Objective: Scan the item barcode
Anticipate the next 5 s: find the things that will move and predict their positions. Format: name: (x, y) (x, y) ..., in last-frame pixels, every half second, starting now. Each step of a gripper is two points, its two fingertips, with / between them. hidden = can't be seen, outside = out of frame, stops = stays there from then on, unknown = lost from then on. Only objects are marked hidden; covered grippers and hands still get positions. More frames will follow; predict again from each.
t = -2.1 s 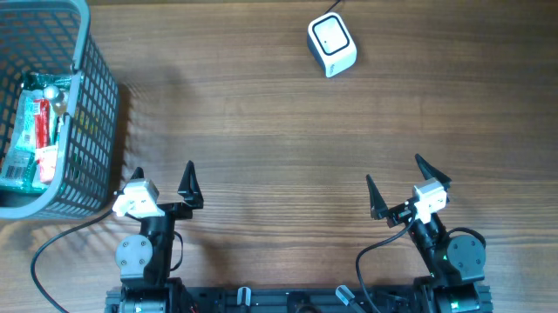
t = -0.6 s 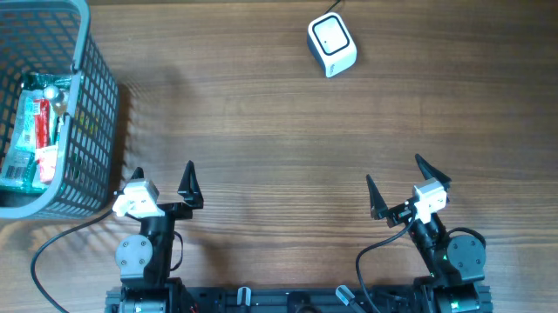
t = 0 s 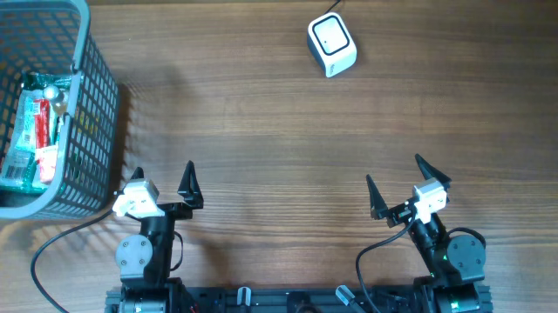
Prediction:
robot's left gripper: (145, 168)/(188, 164) (145, 168)/(188, 164) (145, 168)/(188, 164) (145, 168)/(188, 164) (145, 168)/(188, 164) (145, 168)/(188, 164) (145, 168)/(188, 164) (145, 168)/(188, 164) (144, 168)/(187, 163) (146, 166)/(189, 163) (127, 145)/(177, 145)

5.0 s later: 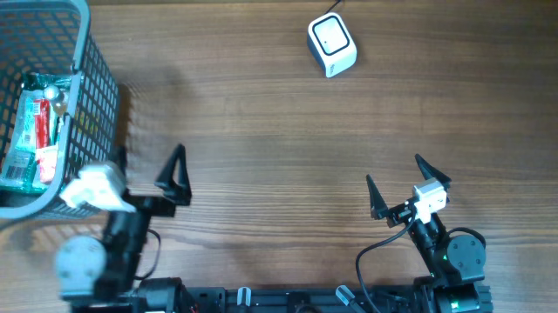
robot's left gripper: (127, 145)/(177, 145) (115, 71)/(169, 62) (83, 48)/(137, 34) outside/(33, 52) outside/(51, 104) (12, 158)/(59, 135) (42, 177)/(82, 153) (57, 178)/(90, 157) (64, 174)/(87, 159) (25, 144)/(50, 130) outside

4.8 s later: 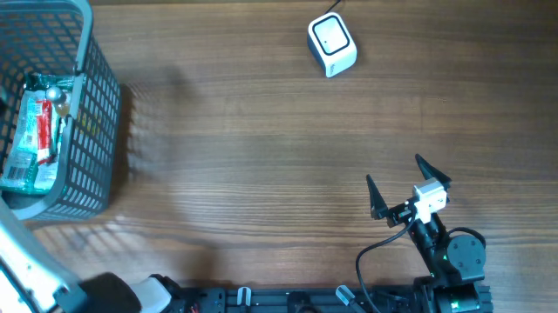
pink-topped green and white container: hidden (46, 46) (163, 64) (211, 95) (225, 109) (239, 122) (244, 127) stops
robot's left gripper: outside (40, 53)/(71, 44) (153, 72)/(180, 72) (203, 101)/(225, 101) (225, 120)/(246, 120) (233, 131)/(253, 132) (235, 125)/(256, 125) (226, 127)/(265, 126) (225, 126)/(265, 126) (212, 101)/(256, 101) (164, 65)/(216, 64)

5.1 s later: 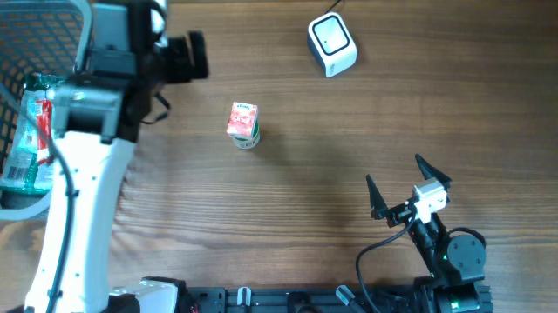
yellow bottle with silver cap: hidden (73, 111) (73, 111) (73, 111) (73, 111) (73, 111) (69, 108) (42, 62) (155, 59) (288, 111) (357, 130)
robot's left gripper: (141, 44)/(197, 42) (17, 16)/outside outside/(4, 20) outside/(40, 73) (39, 108)/(75, 88) (55, 114)/(82, 99) (59, 106)/(74, 99) outside/(6, 32) (128, 29)/(150, 28) (287, 80)/(304, 85) (363, 105)/(377, 111)

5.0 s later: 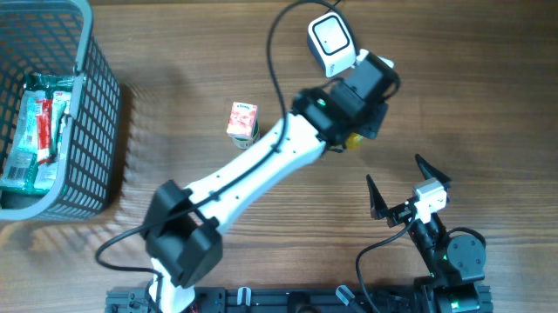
pink-topped green and white container: (244, 125) (244, 125) (244, 125) (244, 125) (244, 125) (244, 125) (244, 125) (247, 127) (251, 129) (256, 131) (279, 142)
yellow bottle with silver cap: (357, 130) hidden hidden hidden (375, 148) stops
robot's left gripper: (363, 105)/(377, 111) (386, 122)/(401, 128) (370, 131)/(407, 148) (378, 116)/(423, 137) (275, 66)/(325, 75) (202, 96)/(247, 97) (222, 113)/(263, 117) (226, 122)/(265, 126) (231, 130)/(262, 132) (242, 135)/(264, 136) (291, 154)/(313, 161)

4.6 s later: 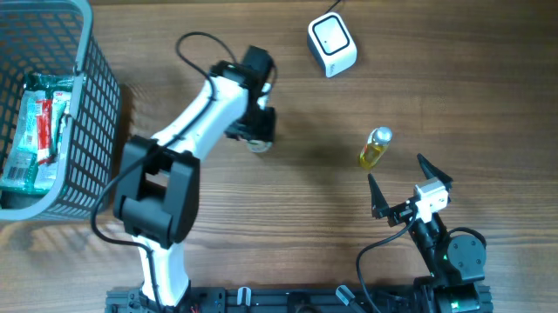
pink-topped green and white container: (256, 131) (285, 145) (313, 159) (330, 165) stops
robot's left gripper: (251, 137)/(273, 140) (299, 159)/(322, 166) (324, 172)/(349, 182) (316, 165)/(341, 176) (307, 158)/(345, 174) (301, 149)/(342, 163) (262, 113)/(308, 119) (125, 53)/(177, 34) (26, 50)/(82, 25) outside/(30, 39) outside/(42, 79)

